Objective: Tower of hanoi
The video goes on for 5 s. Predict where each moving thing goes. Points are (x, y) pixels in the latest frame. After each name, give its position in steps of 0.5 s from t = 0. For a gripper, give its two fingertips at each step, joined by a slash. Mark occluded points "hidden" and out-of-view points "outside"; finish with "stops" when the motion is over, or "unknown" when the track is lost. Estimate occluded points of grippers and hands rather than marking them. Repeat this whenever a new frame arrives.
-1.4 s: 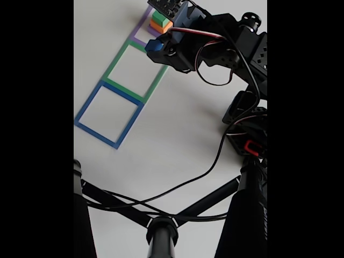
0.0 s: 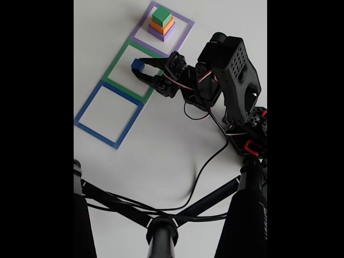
black robot gripper: (133, 70)/(139, 59) (131, 73)/(139, 61) (133, 71)/(142, 58) (149, 50)/(157, 39) (165, 29)/(172, 20) (184, 15)/(191, 6) (209, 9)/(216, 0) (176, 20)/(202, 0) (165, 23)/(193, 3) (157, 25)/(186, 6) (153, 24)/(181, 6)

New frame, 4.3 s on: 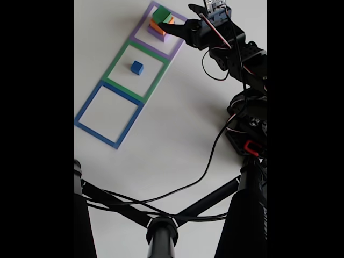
green cube: (162, 17) (162, 17) (162, 17) (162, 17) (162, 16) (161, 14) (160, 8) (159, 2) (168, 24) (155, 62) (132, 95)
black robot gripper: (159, 25)/(189, 5) (154, 25)/(183, 6) (150, 24)/(178, 6) (146, 24)/(172, 6) (149, 22)/(169, 8) (150, 18)/(167, 8) (151, 13)/(166, 4) (152, 8)/(166, 1) (158, 37)/(173, 13) (147, 77)/(156, 48) (127, 106)/(135, 82)

